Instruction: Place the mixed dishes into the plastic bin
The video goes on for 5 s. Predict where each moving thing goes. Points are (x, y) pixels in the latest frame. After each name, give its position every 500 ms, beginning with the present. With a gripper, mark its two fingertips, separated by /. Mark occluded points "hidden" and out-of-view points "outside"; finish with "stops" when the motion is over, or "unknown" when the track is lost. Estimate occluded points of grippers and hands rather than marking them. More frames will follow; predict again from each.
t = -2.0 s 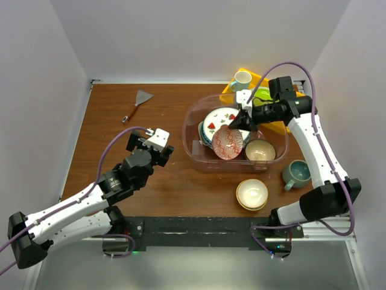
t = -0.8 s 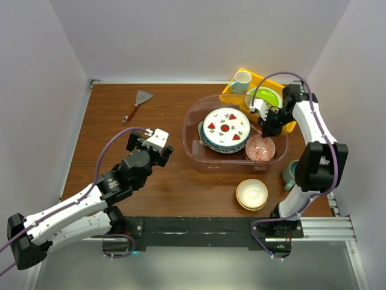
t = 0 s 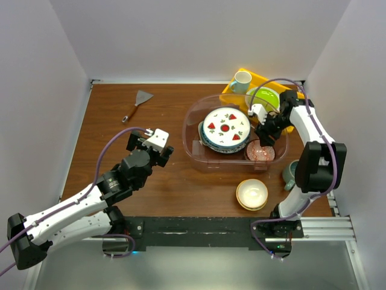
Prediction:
robot's left gripper: (142, 135)/(164, 145) (143, 135)/(165, 145) (145, 135)/(167, 146) (152, 137)/(173, 149) (161, 144)/(180, 155) (169, 146)/(187, 159) (178, 151)/(193, 164) (186, 159)/(200, 173) (201, 173)/(214, 191) (212, 187)/(223, 207) (219, 202)/(228, 224)
robot's right gripper: (261, 145)/(265, 136) (254, 136)/(262, 122) (244, 137)/(252, 123) (243, 141)/(252, 126) stops

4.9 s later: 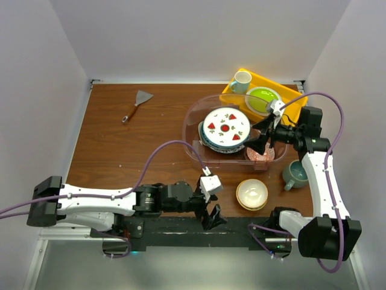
robot's left gripper: (218, 199)/(227, 221) (223, 209)/(232, 231) (226, 210)/(236, 230) (230, 196)/(240, 207) (236, 191)/(244, 200) (223, 182)/(233, 197) (200, 165)/(214, 183) (191, 165)/(205, 182) (187, 168)/(202, 184) (182, 169)/(197, 185) (180, 169)/(196, 184)
robot's right gripper: (244, 143)/(252, 127) (244, 142)/(253, 127) (245, 142)/(253, 126) (246, 141)/(255, 125) (246, 140)/(257, 125) (259, 144)/(269, 126) (264, 164)/(268, 144) (249, 186)/(243, 172) (248, 188)/(244, 180) (247, 189)/(242, 180) (244, 186)/(241, 181)

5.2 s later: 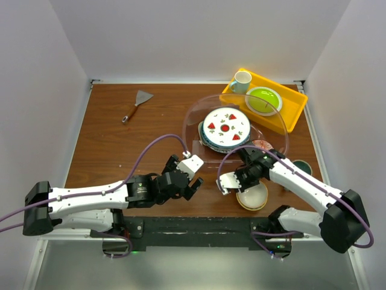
cream white bowl: (252, 193) (252, 194) (248, 197) (239, 192) (232, 189) (232, 176) (240, 152) (252, 143) (259, 146) (261, 150) (261, 150)
yellow and blue patterned bowl: (252, 196) (251, 197) (246, 197) (239, 192) (238, 187) stops
robot's left gripper: (180, 169)/(196, 183) (180, 169)/(196, 183) (179, 168)/(196, 183) (179, 168)/(196, 183) (180, 174)/(196, 189) (181, 173)/(197, 187) (182, 172)/(199, 186) (185, 176)/(201, 190) (187, 178)/(202, 192) (191, 178)/(207, 192) (199, 181)/(214, 192)
robot's right gripper: (244, 185)/(242, 182) (246, 183)/(245, 182) (243, 184)/(242, 183) (234, 180)/(234, 179) (228, 176)/(228, 175) (230, 162)/(230, 161) (243, 134)/(243, 133) (259, 131)/(260, 130) (266, 133)/(266, 133) (263, 141)/(265, 136) (254, 136)/(261, 125)

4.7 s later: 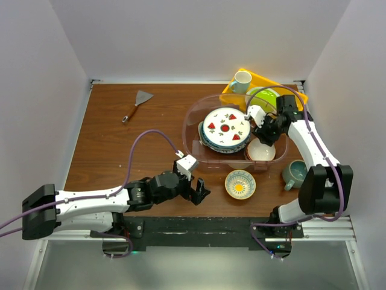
robot's left gripper: (194, 178)/(210, 191) (200, 182)/(215, 192) (206, 191)/(221, 194) (210, 200)/(228, 196) (209, 200)/(227, 196) (214, 195)/(230, 191) (221, 189)/(233, 185) (223, 188)/(234, 183) (226, 188)/(236, 184) stops
robot's right gripper: (261, 142)/(266, 134) (247, 140)/(256, 126) (244, 145)/(255, 131) stops

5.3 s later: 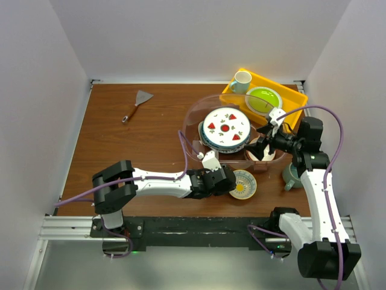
robot's left gripper: (227, 188)/(235, 185) (228, 188)/(235, 185) (228, 188)/(235, 186) (228, 188)/(234, 186) (228, 188)/(233, 186) (229, 187)/(234, 186) (229, 188)/(233, 186) (227, 189)/(235, 186) (214, 192)/(226, 186) (203, 195)/(215, 187) (200, 199)/(214, 188)

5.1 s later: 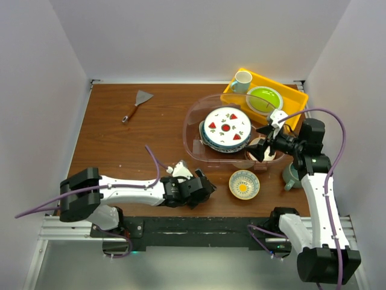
yellow and blue patterned bowl: (244, 185) (244, 185) (244, 185) (244, 185) (241, 185) (233, 189) (224, 190) (219, 191) (219, 182) (217, 168) (212, 156)
robot's left gripper: (202, 199)/(215, 188) (210, 203)/(222, 191) (220, 198)/(230, 187) (227, 193)/(233, 187) (230, 192)/(231, 192) (219, 197)/(220, 197) (210, 196)/(210, 195) (206, 190)/(207, 190) (207, 179)/(207, 179) (203, 165)/(204, 165) (198, 154)/(198, 154)

